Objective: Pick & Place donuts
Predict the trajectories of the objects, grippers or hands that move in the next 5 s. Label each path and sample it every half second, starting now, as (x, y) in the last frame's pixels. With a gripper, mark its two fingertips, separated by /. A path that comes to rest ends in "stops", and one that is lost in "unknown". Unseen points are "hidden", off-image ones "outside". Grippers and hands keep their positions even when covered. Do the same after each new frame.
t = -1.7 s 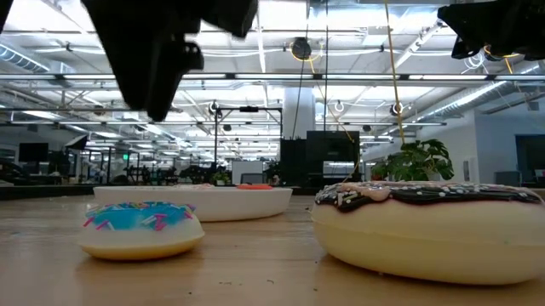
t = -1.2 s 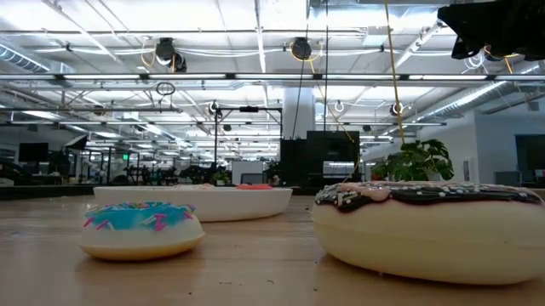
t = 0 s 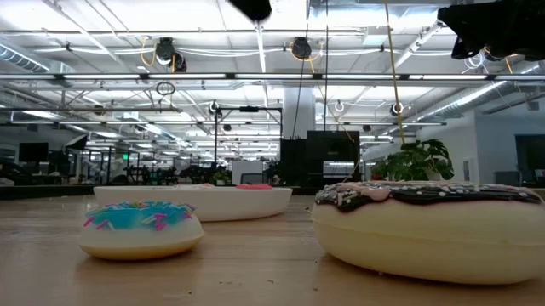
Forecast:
small blue sprinkled donut: (142, 231) (142, 231) (142, 231) (142, 231) (142, 231) (129, 233) (139, 195) (159, 138) hidden (235, 85) (233, 125)
robot's left gripper: (274, 14)/outside (258, 86)/(222, 58) (244, 132)/(205, 121) (223, 157)/(172, 154) (215, 192)/(161, 199) (201, 226)/(142, 245) (163, 241)/(135, 245) (184, 45)/(182, 43) outside (243, 113)/(242, 113) (249, 186)/(247, 186)

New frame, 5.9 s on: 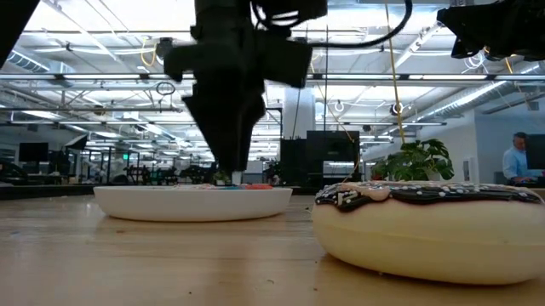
robot's left gripper: (242, 174)/(231, 175) (229, 28)/(227, 26) outside (171, 39)/(170, 38) (157, 85)/(157, 85) (158, 87)/(157, 87) (159, 80)/(159, 80) (162, 68)/(162, 68) (163, 69)/(163, 69) (163, 75)/(163, 75) (163, 74)/(163, 74)
robot's right gripper: (445, 20)/(445, 20) (445, 20)/(445, 20) (445, 20)/(445, 20) (445, 17)/(445, 17) (444, 24)/(444, 24) (412, 2)/(412, 2) outside outside outside outside outside

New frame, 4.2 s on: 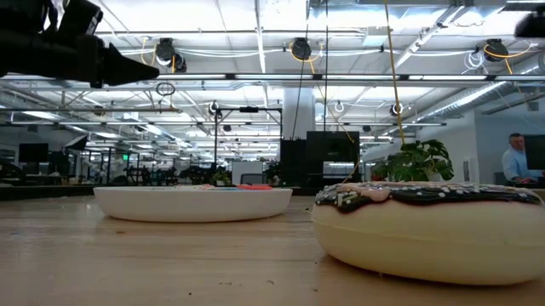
donut with blue drip icing: hidden hidden hidden hidden hidden (541, 102) (503, 133) (448, 166) (429, 161) hidden hidden
robot's left gripper: (163, 72)/(163, 71) (163, 75)/(163, 74) (163, 75)/(163, 75) (163, 75)/(163, 75) (162, 78)/(163, 78) (162, 79)/(163, 79) (162, 79)/(163, 79) (162, 80)/(162, 80) (162, 84)/(162, 84) stops
robot's right gripper: outside outside outside outside outside outside (461, 159)/(460, 159) (449, 187)/(449, 187) (424, 175)/(424, 176) (440, 205)/(440, 205) (442, 214)/(440, 213)

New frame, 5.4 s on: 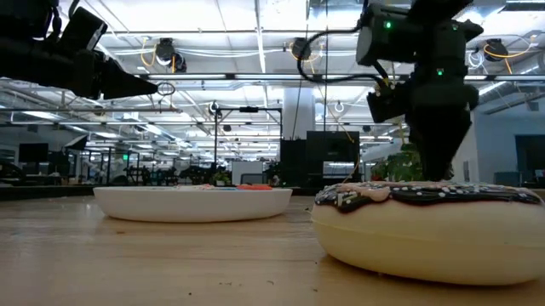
robot's left gripper: (161, 88)/(161, 88) (161, 90)/(161, 90) (161, 90)/(161, 89) (161, 89)/(161, 89) (161, 91)/(161, 90) (161, 95)/(161, 95) (160, 100)/(160, 100) (161, 90)/(161, 90) stops
robot's right gripper: (440, 195)/(437, 195) (428, 134)/(422, 143) (469, 72)/(468, 72) (515, 60)/(514, 61) (530, 44)/(529, 44) outside outside outside outside outside outside

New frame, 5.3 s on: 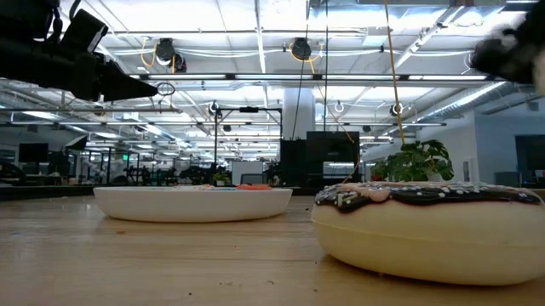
pink frosted donut: (543, 73) (471, 125) (408, 172) (404, 182) stops
robot's right gripper: outside (394, 127)/(394, 128) (401, 191)/(400, 191) (391, 196)/(390, 196) (393, 190)/(383, 195) (383, 162)/(373, 167) (335, 51)/(329, 63) (336, 53)/(335, 54) (293, 85)/(291, 86) (304, 125)/(289, 145) (405, 203)/(359, 213)

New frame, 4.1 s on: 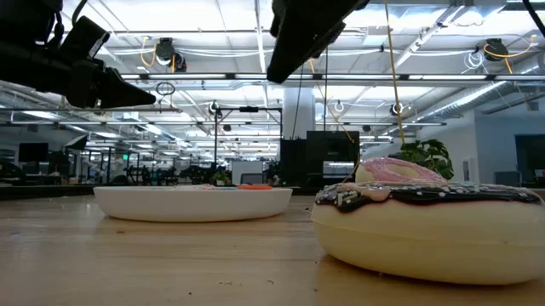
chocolate sprinkled donut: (433, 232) (433, 232) (433, 232) (431, 203) (412, 115) (456, 92) (517, 156) (520, 183) (519, 184) (524, 186) (523, 180)
robot's right gripper: (284, 87)/(281, 93) (317, 141)/(299, 161) (406, 207)/(359, 216) outside/(362, 288) (376, 160)/(374, 161) (437, 57)/(436, 58) (534, 179)/(533, 180) (519, 207)/(518, 207) (529, 205)/(519, 208) outside/(534, 208) (533, 184)/(521, 194)

